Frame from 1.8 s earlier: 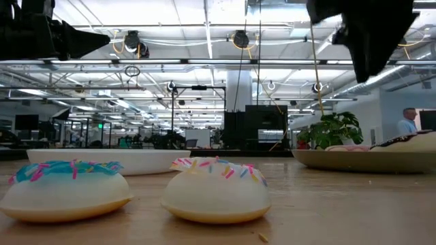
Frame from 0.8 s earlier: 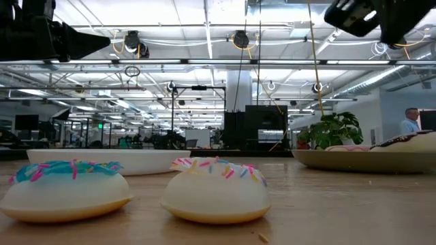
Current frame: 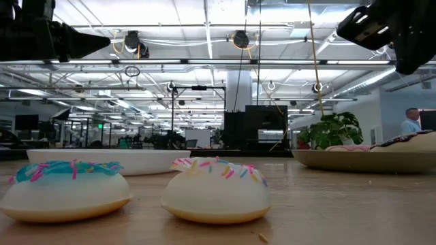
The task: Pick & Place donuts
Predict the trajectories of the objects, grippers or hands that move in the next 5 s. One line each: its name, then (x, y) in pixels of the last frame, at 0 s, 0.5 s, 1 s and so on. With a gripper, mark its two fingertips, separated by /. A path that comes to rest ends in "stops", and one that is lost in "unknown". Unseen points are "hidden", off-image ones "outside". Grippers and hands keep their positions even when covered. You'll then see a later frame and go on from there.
robot's right gripper: (408, 66)/(408, 66) (409, 65)/(408, 65) (404, 57)/(404, 57) (389, 8)/(389, 8) outside outside outside outside outside outside outside

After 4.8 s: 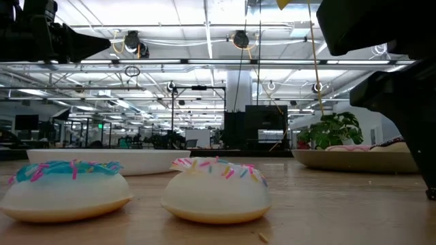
large blue-glazed donut: hidden hidden hidden (347, 1) (343, 1) (340, 1) (326, 9) (301, 45) (298, 97) (316, 127) (326, 141)
robot's right gripper: outside outside (365, 15)/(364, 16) (357, 8)/(356, 9) (348, 4)/(347, 6) (341, 6)/(340, 7) (318, 16)/(318, 17) (286, 51)/(286, 51) (294, 107)/(294, 107) (310, 139)/(309, 139) (315, 145)/(315, 145)

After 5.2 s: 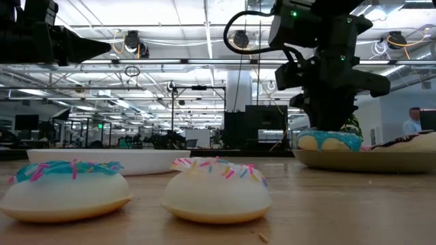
robot's left gripper: (112, 45)/(111, 45) (112, 45)/(111, 45) (112, 45)/(111, 45) (112, 45)/(111, 45) (111, 39)/(110, 38) (112, 47)/(112, 45) (114, 41)/(113, 38) (129, 33)/(129, 30) (73, 15)/(68, 10) outside outside
robot's right gripper: (316, 146)/(315, 146) (318, 147)/(310, 145) (317, 129)/(306, 127) outside (326, 12)/(326, 12) (349, 14)/(349, 14) (343, 43)/(343, 43) (347, 51)/(347, 51) (346, 46)/(346, 46) (346, 45)/(346, 45) (347, 49)/(347, 49)

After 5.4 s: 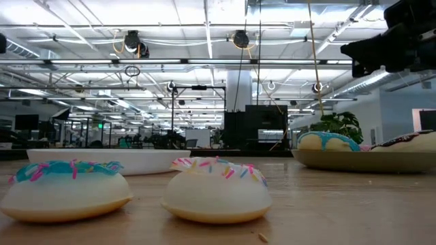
small pink-frosted donut: hidden hidden hidden hidden hidden hidden hidden (33, 67) (115, 102) (127, 120) (132, 137)
robot's left gripper: outside outside outside outside outside outside outside (50, 93)/outside (134, 113)/(114, 113) (148, 155)/(133, 161) (148, 155)/(132, 160)

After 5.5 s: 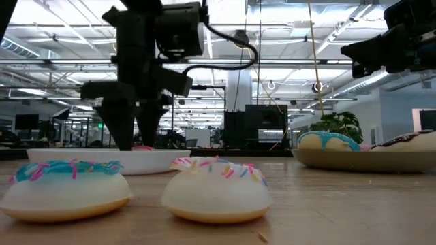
robot's left gripper: (150, 148)/(127, 156) (166, 53)/(141, 36) outside outside outside (10, 112)/outside outside outside outside outside outside

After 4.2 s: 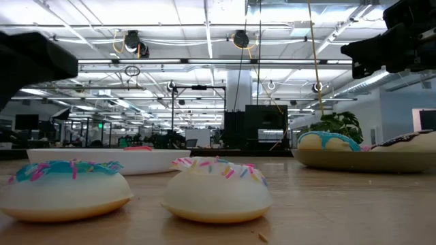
small chocolate-frosted donut: hidden hidden hidden hidden (16, 40) (123, 6) (108, 26) (94, 68) (96, 96) (101, 100) (92, 128)
robot's left gripper: outside outside outside outside (36, 79)/outside (131, 26)/(96, 6) (129, 25)/(112, 11) (93, 90)/(76, 85) (108, 108)/(94, 104) (118, 107)/(104, 101) (103, 143)/(87, 143)

